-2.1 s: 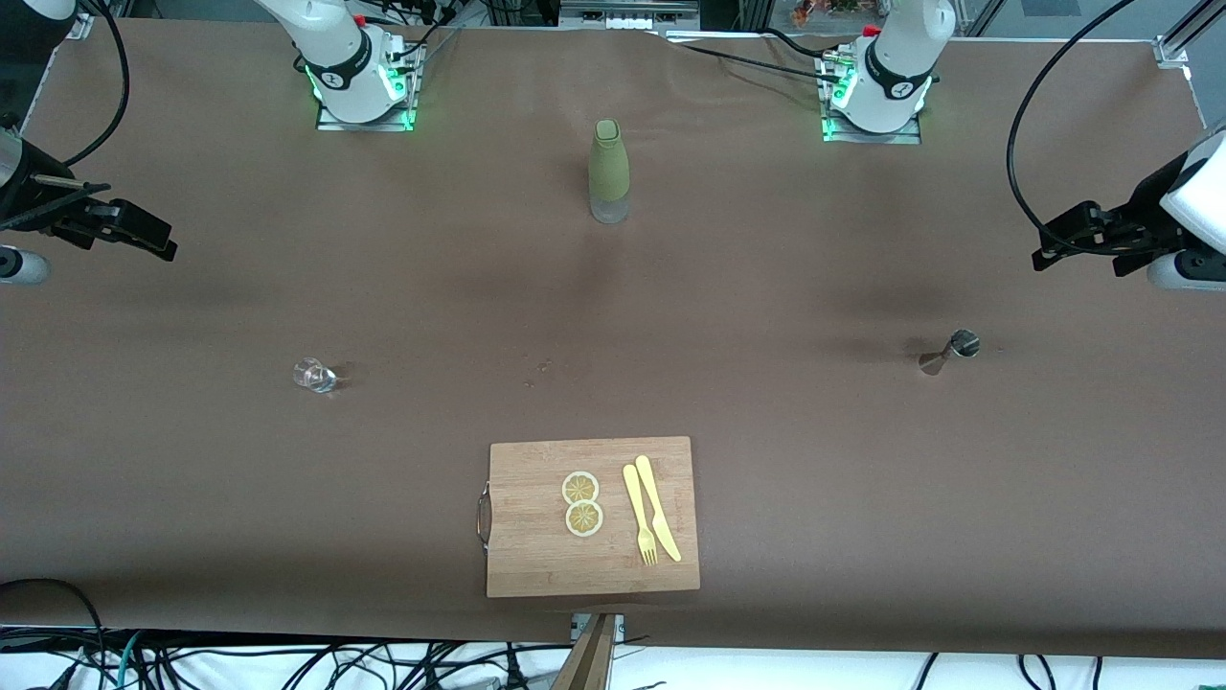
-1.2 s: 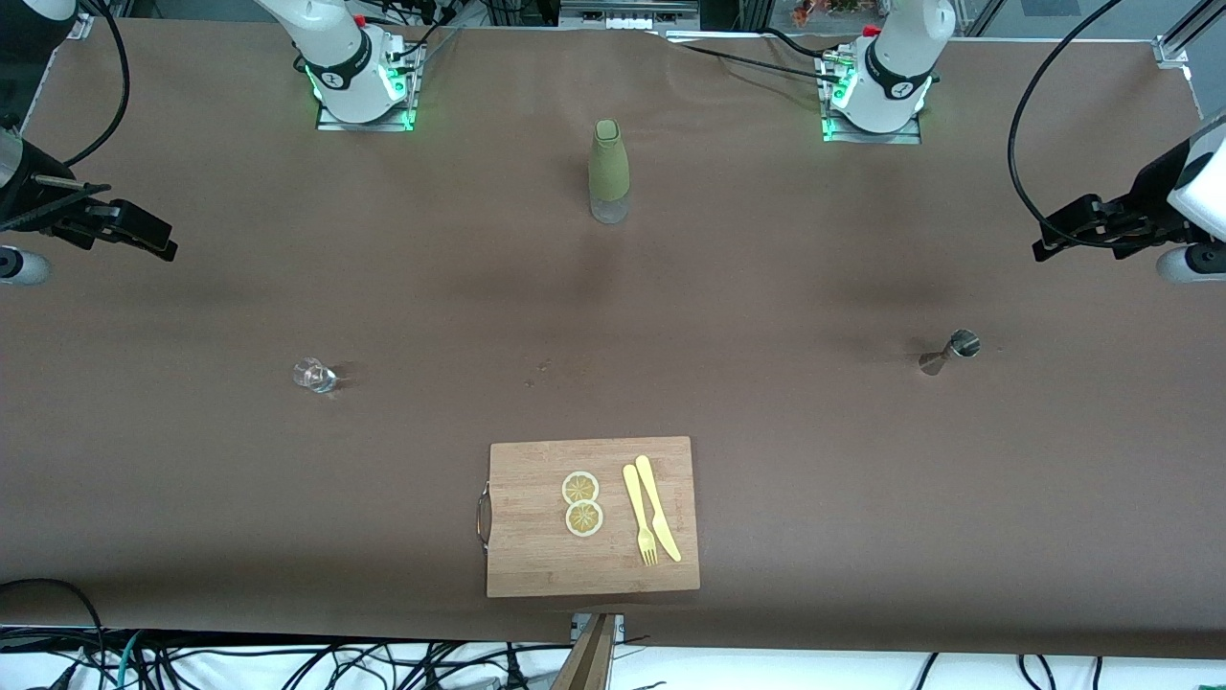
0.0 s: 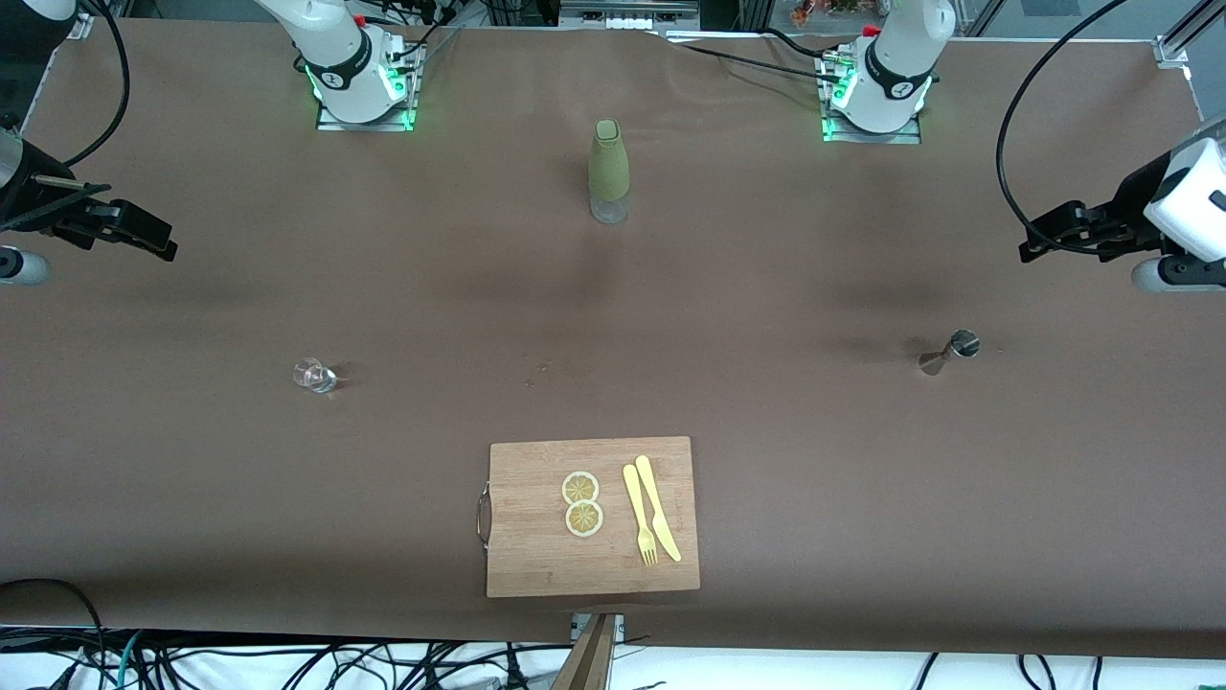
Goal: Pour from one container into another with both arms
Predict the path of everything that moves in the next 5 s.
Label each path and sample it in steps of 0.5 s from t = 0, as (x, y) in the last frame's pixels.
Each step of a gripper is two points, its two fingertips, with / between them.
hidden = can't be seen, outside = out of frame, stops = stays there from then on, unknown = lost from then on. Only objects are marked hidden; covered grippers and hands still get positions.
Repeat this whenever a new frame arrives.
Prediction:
robot's left gripper: (1024, 255)/(1096, 254) (1052, 255)/(1123, 259) (1123, 230)/(1196, 245) (1184, 208)/outside (1215, 180)/outside outside (1218, 175)/outside (1192, 191)/(1203, 257) (1152, 218)/(1156, 281) (1112, 234)/(1111, 294) (1081, 251)/(1080, 308)
robot's right gripper: (93, 243)/(169, 254) (93, 243)/(169, 254) (93, 243)/(169, 254) (94, 243)/(169, 254) (107, 247)/(182, 256) (143, 281)/(215, 268) (189, 337)/(237, 302) (204, 370)/(225, 325) (239, 398)/(251, 347) (270, 404)/(282, 353) (301, 401)/(309, 351)

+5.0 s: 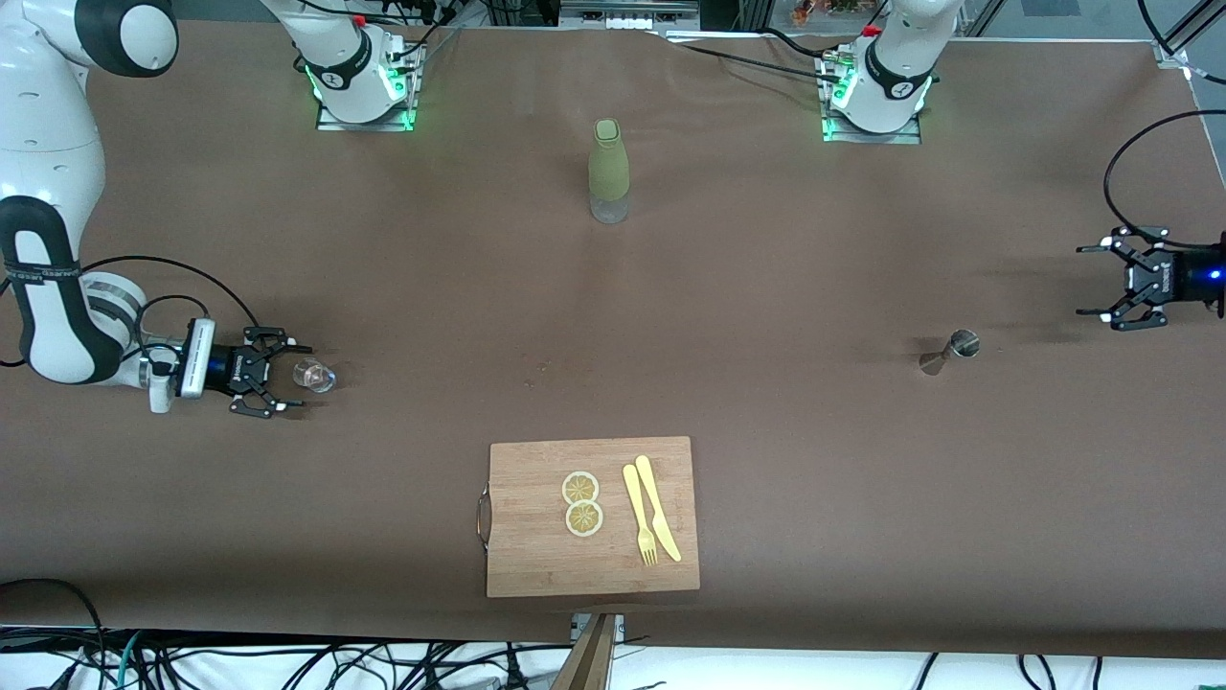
small clear glass: (316, 376) (316, 376) (316, 376) (316, 376) (316, 379) (315, 384) (311, 391) (316, 397) (327, 400) (343, 403) (362, 407)
robot's left gripper: (1078, 254)/(1078, 311) (1045, 286)/(1050, 341) (1004, 307)/(1010, 359) (983, 323)/(992, 374) (966, 330)/(976, 380) (947, 336)/(958, 385) (930, 336)/(942, 385) (914, 341)/(924, 382) (912, 358)/(914, 367) (914, 360)/(915, 365) (921, 361)/(922, 366)
robot's right gripper: (303, 401)/(310, 351) (314, 404)/(321, 356) (317, 403)/(323, 360) (318, 401)/(323, 362) (324, 397)/(328, 367) (326, 398)/(329, 372) (323, 404)/(328, 378) (327, 414)/(332, 387) (338, 415)/(342, 388) (357, 418)/(361, 390) (374, 423)/(378, 394)

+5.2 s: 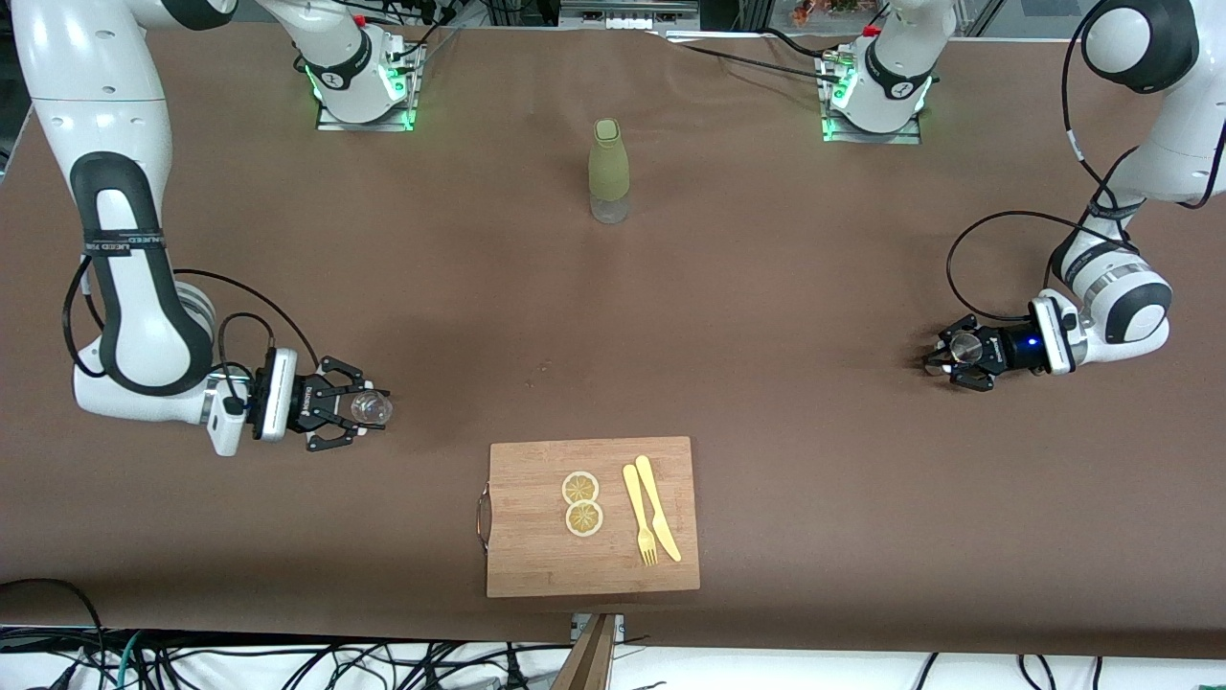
small clear glass: (370, 408) (404, 409) (438, 410) (472, 410) (491, 399) (509, 389) (527, 379) (539, 369) (552, 364) stops
metal jigger: (954, 353) (884, 360) (813, 367) (744, 374) (699, 366) (655, 358) (613, 352) (605, 365) (594, 372) stops
robot's left gripper: (923, 360)/(924, 365) (893, 368)/(894, 374) (807, 380)/(808, 385) (708, 379)/(709, 385) (637, 364)/(638, 369) (600, 350)/(602, 355) (584, 358)/(586, 363) (580, 375)/(581, 380) (569, 381)/(571, 386) stops
robot's right gripper: (384, 425)/(388, 396) (406, 431)/(410, 401) (444, 432)/(450, 402) (482, 431)/(489, 401) (503, 421)/(511, 391) (512, 408)/(520, 378) (518, 399)/(526, 369) (529, 386)/(537, 357) (538, 378)/(546, 350) stops

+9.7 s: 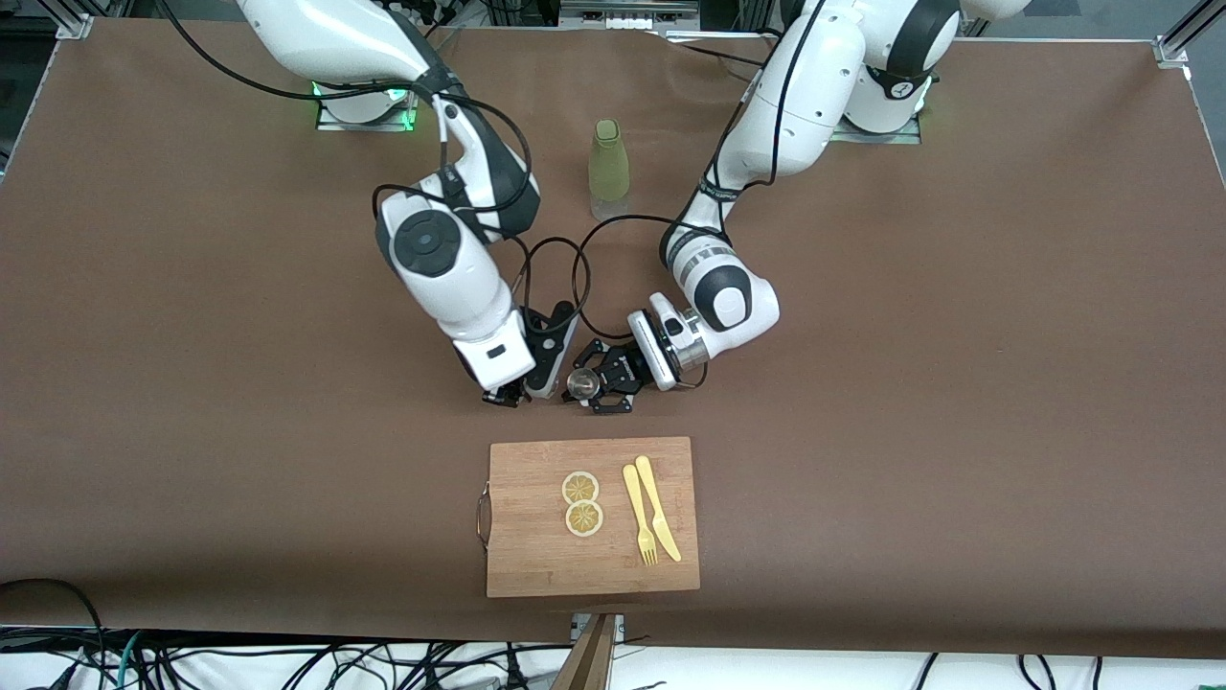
small clear glass: (538, 385) (493, 405) (404, 419) (371, 405) (338, 390) (321, 381) (325, 379) (320, 377) stops
metal jigger: (582, 385) (610, 411) (672, 446) (750, 432) (829, 417) (888, 398) (912, 376) (921, 367) (929, 358) stops
robot's left gripper: (561, 398)/(563, 403) (586, 426)/(589, 431) (645, 465)/(648, 470) (737, 466)/(740, 471) (810, 442)/(813, 448) (853, 398)/(854, 403) (880, 374)/(881, 379) (894, 358)/(894, 363) (902, 356)/(903, 361) stops
robot's right gripper: (524, 400)/(536, 372) (483, 421)/(498, 393) (405, 435)/(422, 407) (364, 426)/(380, 399) (325, 410)/(340, 383) (327, 398)/(340, 374) (329, 395)/(341, 371) (319, 395)/(333, 368) (300, 402)/(325, 358) (258, 392)/(283, 345) (231, 377)/(260, 330)

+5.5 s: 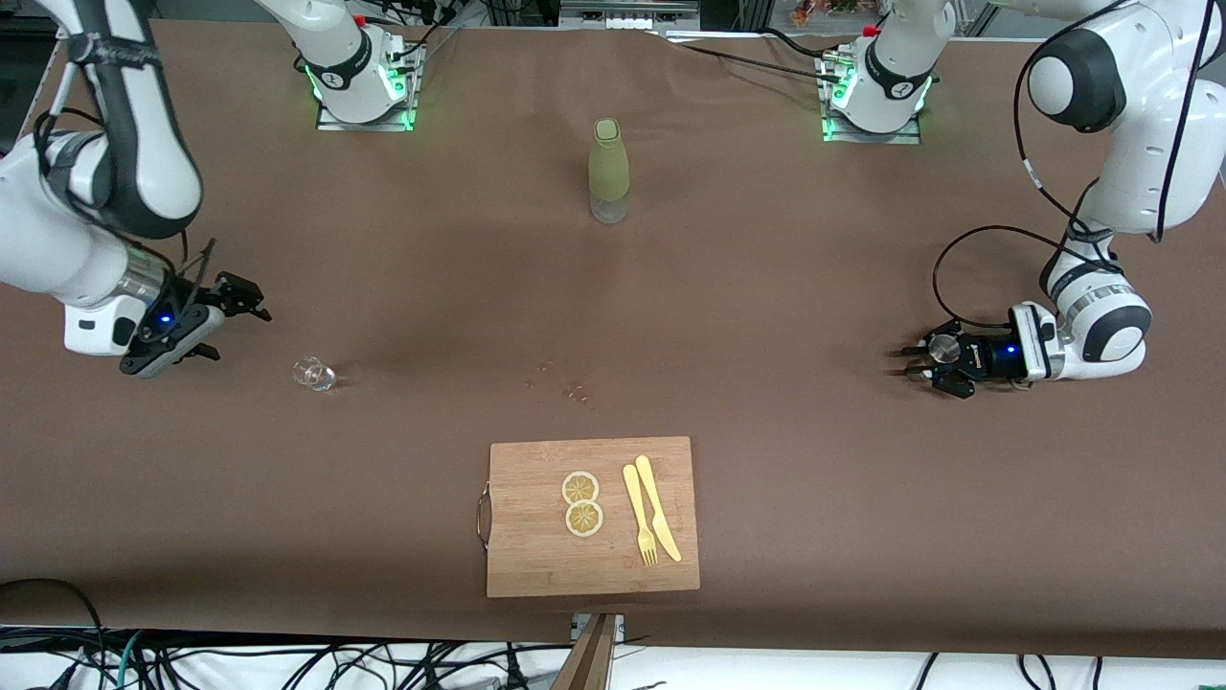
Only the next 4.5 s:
robot's left gripper: (902, 354)/(905, 370) (909, 337)/(916, 378) (919, 331)/(926, 379) (953, 328)/(960, 376) (985, 330)/(990, 381) (1025, 319)/(1026, 373) (1046, 309)/(1047, 365) (1034, 293)/(1044, 345) (1016, 280)/(1042, 321) (1028, 271)/(1071, 304)
robot's right gripper: (216, 354)/(263, 318) (225, 319)/(285, 301) (197, 271)/(267, 268) (167, 254)/(242, 254) (118, 224)/(196, 229) (82, 209)/(162, 216) (97, 207)/(174, 212) stops

